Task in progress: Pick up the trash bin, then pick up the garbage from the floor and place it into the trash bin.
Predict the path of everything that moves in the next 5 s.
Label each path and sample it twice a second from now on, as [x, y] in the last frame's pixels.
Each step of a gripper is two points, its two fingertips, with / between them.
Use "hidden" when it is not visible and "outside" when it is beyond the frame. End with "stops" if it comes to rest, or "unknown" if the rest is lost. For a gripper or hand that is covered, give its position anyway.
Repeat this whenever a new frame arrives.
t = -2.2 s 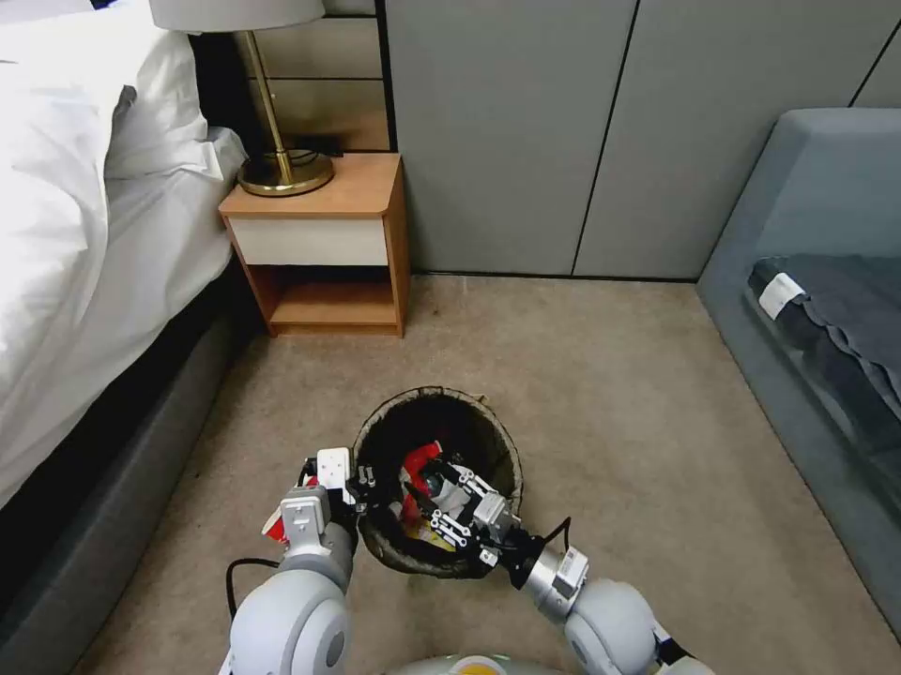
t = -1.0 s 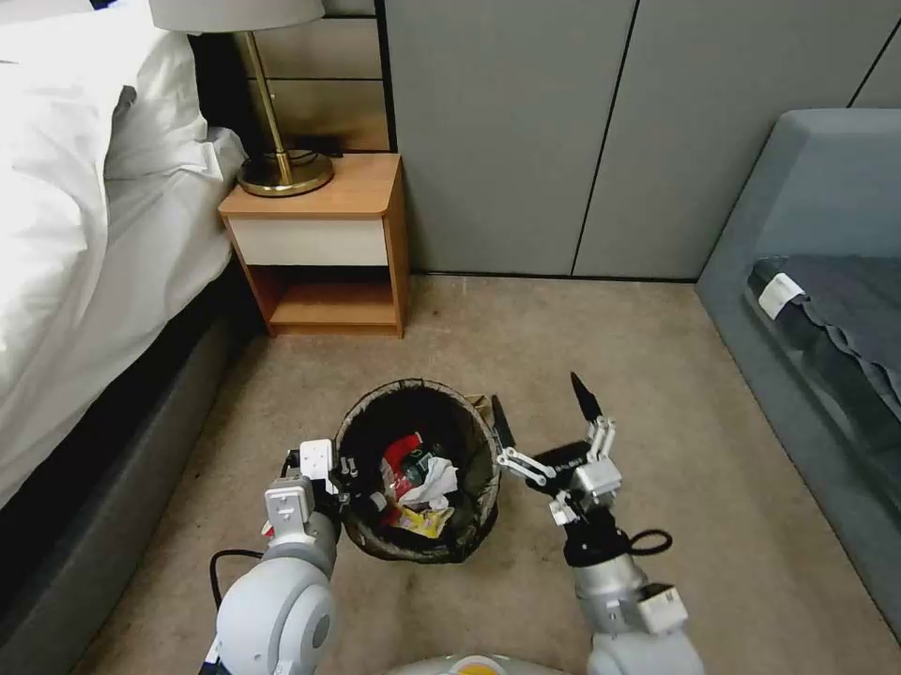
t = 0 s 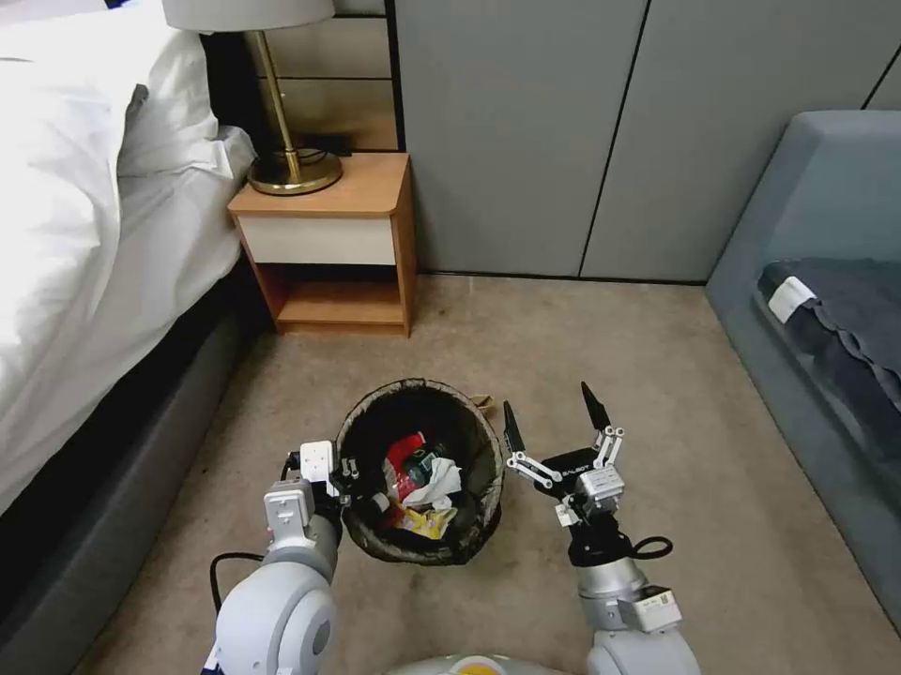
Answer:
brown paper bag: [456, 411] [497, 418] [529, 422] stops
long yellow snack wrapper: hidden [324, 630] [345, 616] stops
robot's right gripper: [582, 387]/[508, 406] [582, 383]/[508, 402] [583, 378]/[510, 397] [592, 351]/[517, 368] [587, 318]/[529, 306] [556, 315]/[503, 324] [546, 322]/[522, 367] [533, 380]/[529, 428] [529, 400]/[526, 448] [538, 401]/[526, 444] [548, 398]/[531, 436]

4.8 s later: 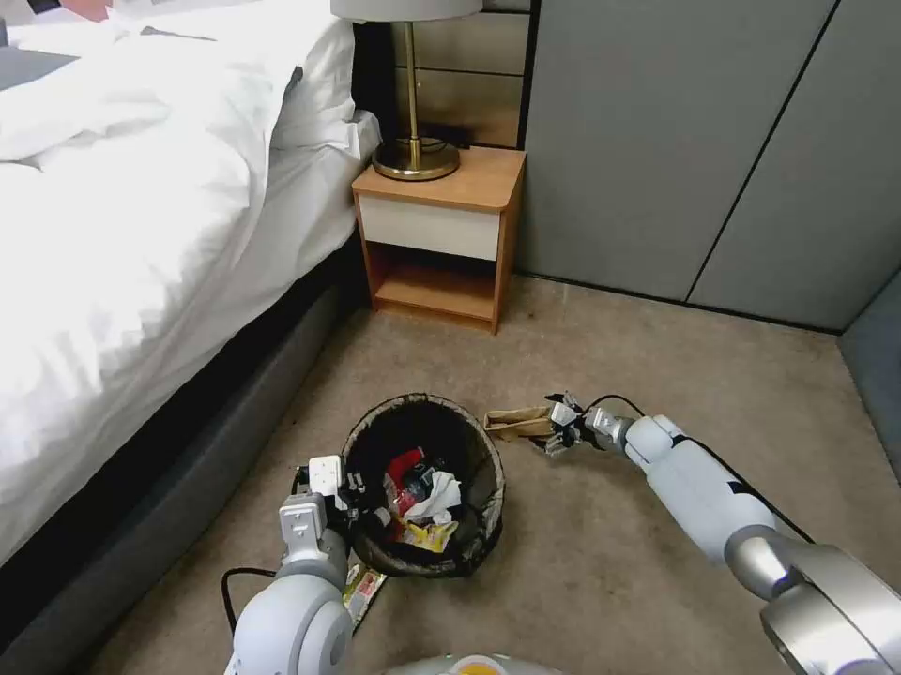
brown paper bag: [527, 422] [525, 429] [522, 413] [520, 395] [481, 322] [433, 345] [428, 429] [432, 454] [439, 474] [441, 481] [441, 485]
robot's right gripper: [547, 398]/[531, 437] [541, 409]/[526, 439] [537, 418]/[531, 428] [533, 410]/[533, 410] [495, 316]/[495, 316] [439, 380]/[439, 380] [441, 466]/[441, 467] [441, 472]/[433, 483] [446, 466]/[416, 513] [448, 446]/[404, 512] [510, 343]/[442, 389]

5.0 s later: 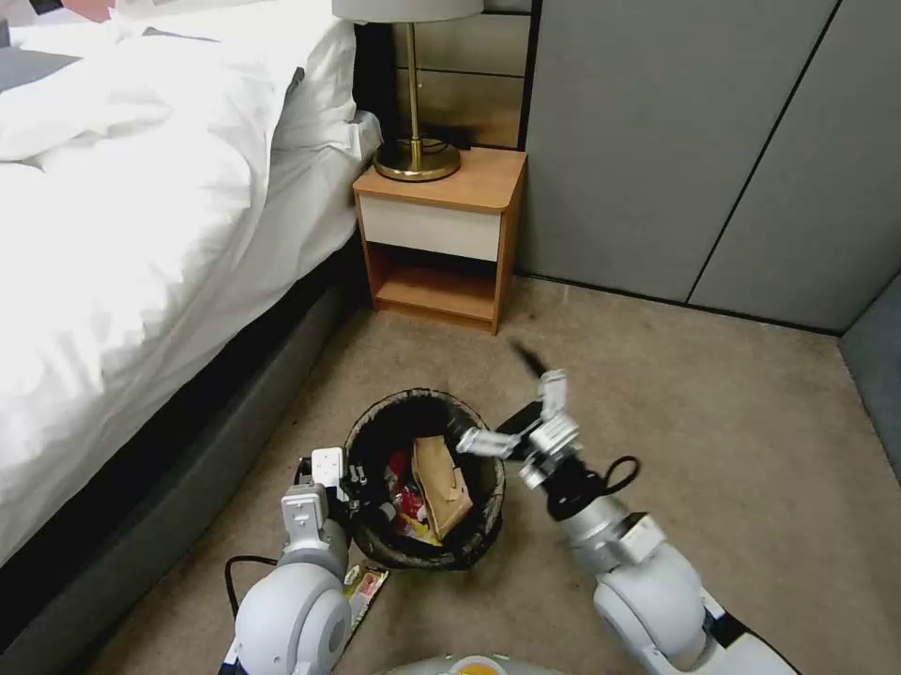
red and white wrapper: hidden hidden hidden hidden [512, 465] [539, 472] [572, 481] stops
long yellow snack wrapper: [345, 616] [345, 616] [349, 612] [381, 600] [430, 586] [462, 580] [489, 577] stops
robot's right gripper: [510, 343]/[442, 389] [623, 360]/[549, 371] [610, 368]/[538, 378] [600, 372]/[531, 388] [605, 366]/[536, 380] [597, 368]/[529, 383] [601, 361]/[532, 375] [613, 337]/[557, 369] [594, 407]/[569, 454] [591, 447]/[581, 497] [583, 439]/[572, 485]

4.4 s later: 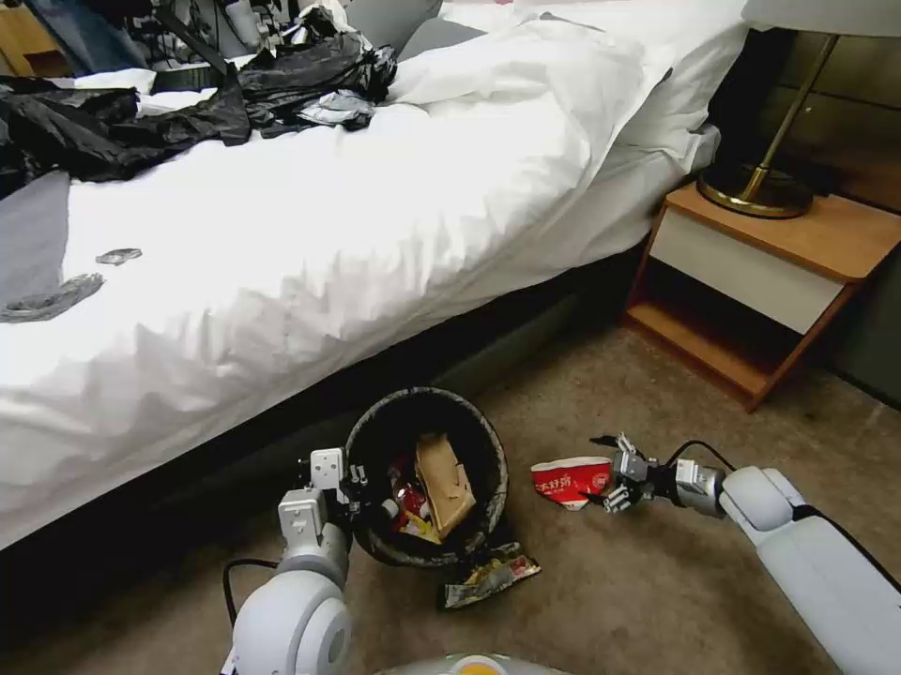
red and white wrapper: [572, 481] [569, 484] [566, 487] [563, 489] [565, 491] [555, 471] [507, 474] [459, 476] [420, 477] [414, 469] [413, 477]
robot's right gripper: [592, 439]/[580, 488] [585, 442]/[575, 490] [574, 445]/[561, 484] [560, 474]/[554, 490] [561, 480]/[561, 480] [553, 457]/[553, 458] [506, 365]/[505, 366] [448, 452]/[448, 452] [433, 470]/[433, 471] [421, 453]/[415, 463] [442, 434]/[413, 479]

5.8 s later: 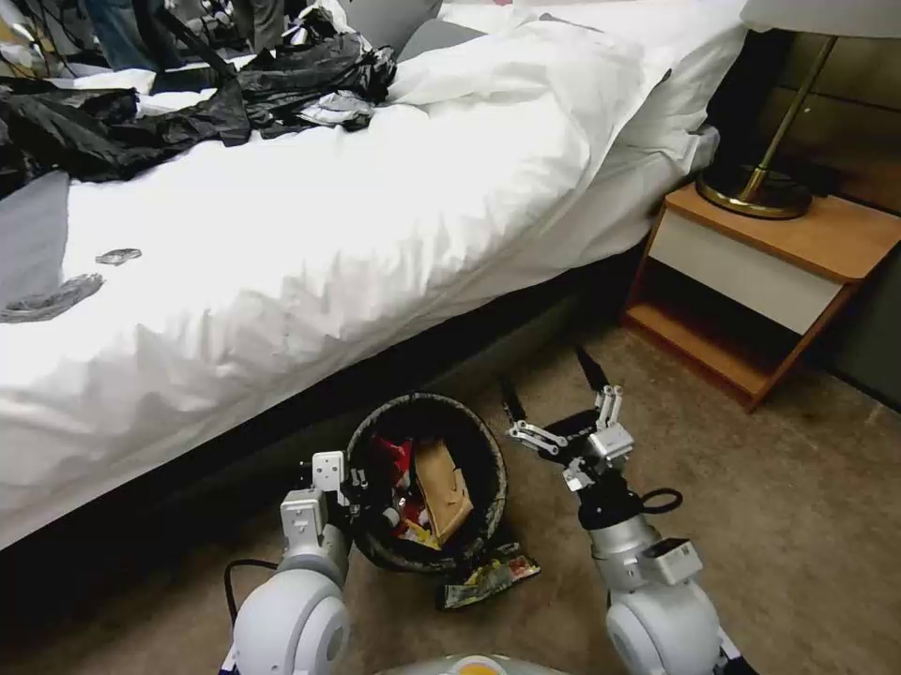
black trash bin: [427, 482] [424, 480] [421, 478] [418, 477] [414, 475] [410, 474] [411, 472] [415, 476] stops
brown paper bag: [442, 489] [440, 487] [438, 485] [436, 484] [432, 482] [427, 480] [429, 479] [433, 483] stops
red and white wrapper: [393, 461] [390, 459] [387, 457] [384, 456] [380, 454] [375, 451] [376, 450] [380, 454] stops
long yellow snack wrapper: [489, 577] [489, 577] [489, 567] [489, 551] [490, 539] stops
robot's left gripper: [353, 454]/[353, 454] [350, 452]/[350, 452] [350, 450]/[350, 450] [350, 450]/[350, 450] [340, 447]/[340, 447] [332, 446]/[333, 446] [336, 445]/[336, 445] [341, 449]/[341, 449] [344, 454]/[345, 454] stops
robot's right gripper: [575, 349]/[503, 375] [583, 362]/[513, 384] [583, 363]/[514, 385] [584, 355]/[515, 377] [620, 322]/[549, 341] [601, 361]/[560, 405] [549, 474]/[543, 533] [528, 507]/[530, 567] [509, 499]/[507, 555] [494, 494]/[487, 542] [487, 524]/[485, 544]

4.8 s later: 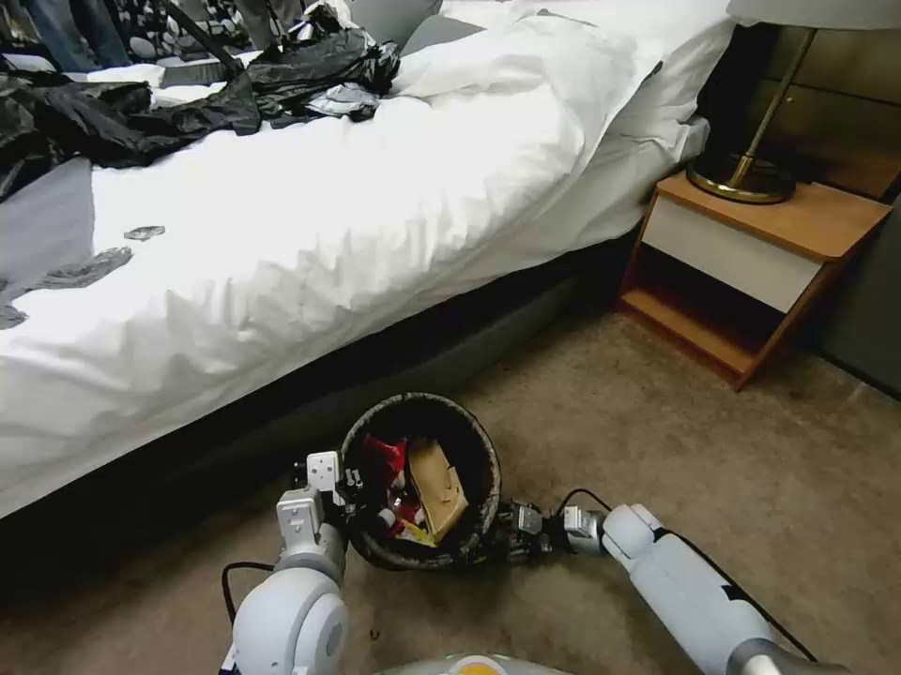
long yellow snack wrapper: [489, 539] [486, 541] [487, 475] [488, 409] [458, 409] [406, 454] [401, 480] [408, 466] [428, 499] [421, 504] [414, 508]
robot's right gripper: [489, 513]/[484, 545] [489, 532]/[488, 535] [492, 523]/[492, 523] [501, 414]/[501, 414] [507, 303]/[507, 303] [437, 426]/[437, 426] [430, 472]/[430, 473] [435, 444]/[435, 445] [446, 421]/[424, 455] [458, 399]/[417, 461] [588, 302]/[512, 325]

